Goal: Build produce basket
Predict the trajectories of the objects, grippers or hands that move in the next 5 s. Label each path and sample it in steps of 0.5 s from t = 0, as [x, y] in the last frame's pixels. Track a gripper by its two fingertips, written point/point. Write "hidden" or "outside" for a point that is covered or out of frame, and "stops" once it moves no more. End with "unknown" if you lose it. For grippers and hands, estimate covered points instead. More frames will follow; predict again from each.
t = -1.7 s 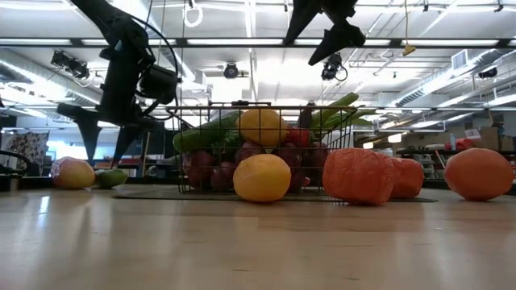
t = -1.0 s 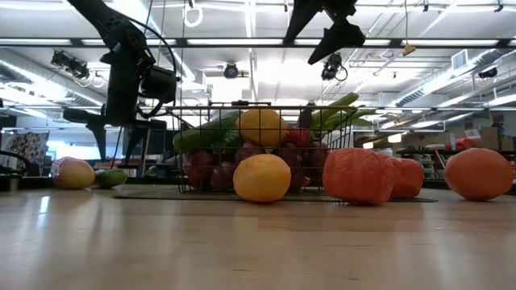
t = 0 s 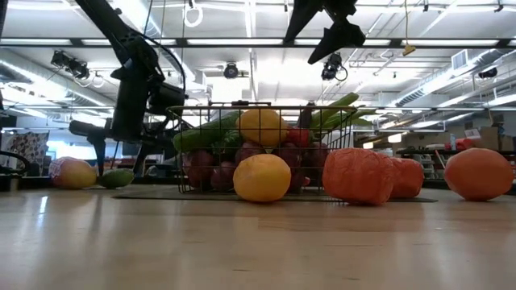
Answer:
green cucumber: [116, 178] [133, 179] [152, 159] [162, 126] [198, 75] [234, 73] [249, 106] [237, 111] [226, 117] [217, 120] [221, 118]
robot's left gripper: [101, 177]/[131, 180] [126, 189]/[148, 189] [135, 176]/[150, 176] [150, 130]/[162, 129] [188, 94]/[196, 88] [220, 69]/[219, 60] [233, 88]/[233, 78] [187, 102]/[188, 99] [188, 104]/[193, 102] stops
robot's right gripper: [286, 42]/[308, 63] [287, 43]/[308, 63] [293, 58]/[314, 76] [291, 59]/[314, 77] [297, 64]/[320, 81] [302, 58]/[326, 77] [298, 44]/[321, 67] [342, 72]/[371, 84] [343, 97]/[378, 111] [341, 128]/[368, 140] [344, 133]/[354, 137]

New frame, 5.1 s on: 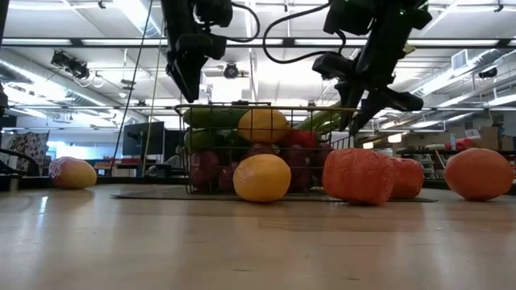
green cucumber: [222, 118] [214, 118] stops
robot's left gripper: [191, 103]/[196, 99] [191, 102]/[196, 99] [191, 102]/[195, 99] [190, 102]/[195, 99] [190, 102]/[195, 99] [190, 102]/[195, 99] [189, 97]/[194, 93] [188, 88]/[194, 83] [189, 83]/[194, 76] [181, 81]/[186, 73] [181, 81]/[186, 73]
robot's right gripper: [341, 132]/[349, 136] [338, 129]/[342, 131] [334, 126]/[344, 132] [334, 121]/[348, 129] [331, 113]/[344, 120] [344, 119]/[358, 126] [355, 106]/[375, 117] [364, 67]/[382, 85] [316, 71]/[327, 95] [299, 95]/[312, 115] [297, 99]/[311, 117]

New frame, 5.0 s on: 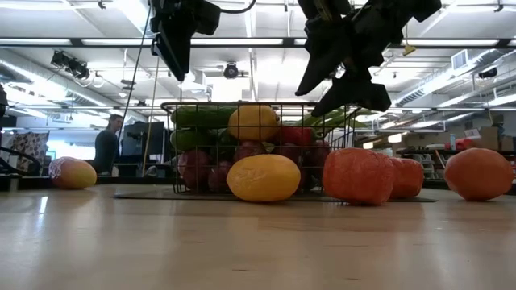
red bell pepper: [397, 177] [397, 177] [397, 177] [397, 177] [397, 177] [397, 177] [397, 177] [397, 177] [395, 176] [398, 151] [360, 55]
robot's left gripper: [181, 81]/[186, 73] [181, 79]/[185, 72] [162, 76]/[164, 73] [146, 85]/[151, 78] [113, 93]/[120, 85] [98, 97]/[106, 89] [96, 96]/[104, 87] [95, 96]/[105, 86] [95, 95]/[105, 86] [99, 94]/[109, 85] [104, 93]/[114, 83]
robot's right gripper: [297, 99]/[311, 117] [296, 93]/[310, 113] [348, 58]/[358, 82] [422, 95]/[435, 107] [402, 100]/[410, 112] [386, 132]/[399, 141] [383, 155]/[398, 163] [380, 171]/[395, 178] [381, 172]/[394, 180] [387, 145]/[397, 161] [351, 39]/[363, 72]

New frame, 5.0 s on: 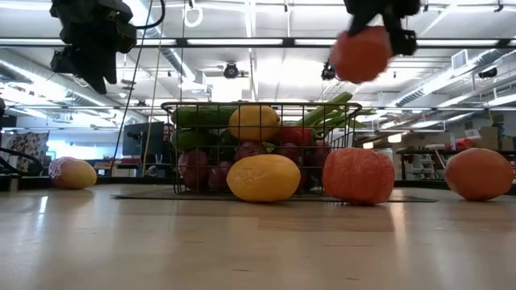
red bell pepper: [360, 55] [338, 95] [320, 127] [317, 127] [314, 127] stops
round orange: [479, 174] [479, 174] [479, 174] [479, 174] [479, 174] [481, 174] [476, 174] [466, 174] [439, 141] [390, 102] [329, 90]
robot's left gripper: [104, 93]/[114, 83] [122, 88]/[131, 76] [122, 88]/[131, 76] [122, 88]/[131, 76] [122, 88]/[131, 76] [120, 86]/[129, 73] stops
robot's right gripper: [351, 39]/[363, 72] [306, 45]/[330, 76] [304, 55]/[328, 84] [360, 72]/[385, 102] [438, 98]/[479, 105] [454, 152]/[504, 151] [465, 183]/[512, 181] [453, 183]/[491, 180] [455, 171]/[489, 173] [352, 55]/[377, 82] [277, 60]/[299, 87]

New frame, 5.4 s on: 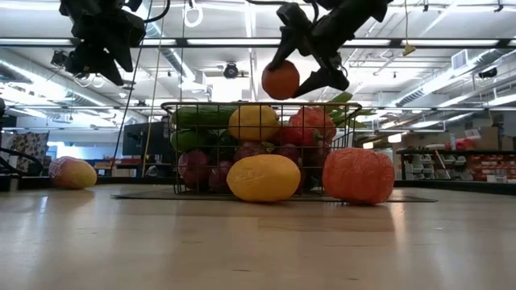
red and yellow mango: [73, 173] [73, 173] [73, 173] [73, 173] [73, 173] [73, 173] [69, 173] [64, 173] [60, 173] [75, 174] [89, 174]
robot's left gripper: [121, 84]/[131, 71] [111, 94]/[125, 81] [67, 113]/[89, 114] [86, 129]/[66, 127] [94, 150]/[67, 148] [93, 158]/[62, 153] [98, 164]/[70, 159] [59, 182]/[28, 176] [80, 166]/[66, 168] [90, 136]/[109, 142] [80, 148]/[111, 151]
robot's right gripper: [269, 71]/[290, 96] [266, 65]/[290, 98] [257, 47]/[277, 85] [259, 35]/[276, 78] [258, 32]/[276, 77] [257, 31]/[276, 76] [257, 31]/[276, 76] [258, 31]/[276, 76] [258, 37]/[277, 79] [258, 36]/[276, 79] [260, 30]/[275, 75]

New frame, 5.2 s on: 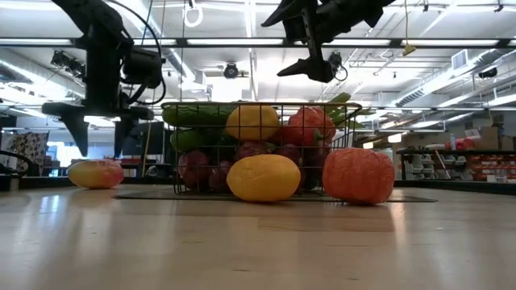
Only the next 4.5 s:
red and yellow mango: [95, 174] [95, 174] [97, 174] [123, 160] [170, 82] [196, 48] [205, 51] [209, 81] [212, 99] [212, 99]
robot's left gripper: [84, 156]/[116, 157] [88, 156]/[118, 157] [85, 174]/[116, 176] [114, 164]/[136, 162] [172, 82]/[191, 64] [194, 66]/[214, 42] [200, 61]/[221, 35] [200, 70]/[221, 42] [208, 83]/[237, 48] [150, 70]/[179, 31]
robot's right gripper: [263, 26]/[276, 73] [265, 30]/[280, 77] [265, 36]/[281, 80] [265, 40]/[281, 82] [266, 53]/[282, 88] [261, 36]/[273, 75] [260, 32]/[272, 72] [257, 28]/[270, 70] [255, 21]/[269, 65] outside/[276, 52]

